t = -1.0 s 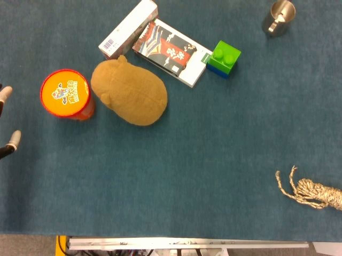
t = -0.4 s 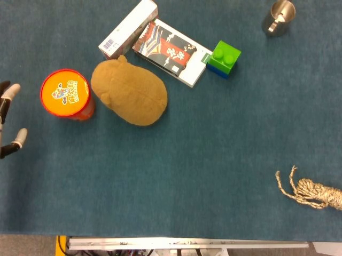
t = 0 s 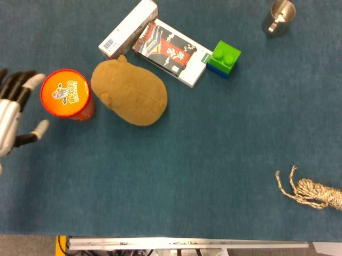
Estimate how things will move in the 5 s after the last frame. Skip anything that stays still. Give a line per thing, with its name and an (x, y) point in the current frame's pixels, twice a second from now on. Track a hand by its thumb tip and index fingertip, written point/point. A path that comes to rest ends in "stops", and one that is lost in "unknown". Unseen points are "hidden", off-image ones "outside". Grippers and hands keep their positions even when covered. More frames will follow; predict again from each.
five-fingered robot hand: (46, 122)/(44, 76) (103, 103)/(106, 62) (130, 89)/(131, 50) (140, 88)/(139, 50) (144, 97)/(142, 58) (153, 89)/(156, 43) (149, 84)/(145, 46) (144, 80)/(141, 42) (146, 78)/(142, 40) (154, 90)/(152, 52) (156, 86)/(155, 46)

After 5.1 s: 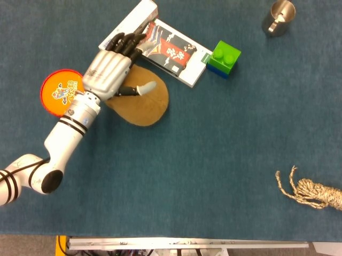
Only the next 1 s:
five-fingered robot hand: (156, 84)/(155, 43) (160, 96)/(159, 57) (154, 88)/(151, 45)

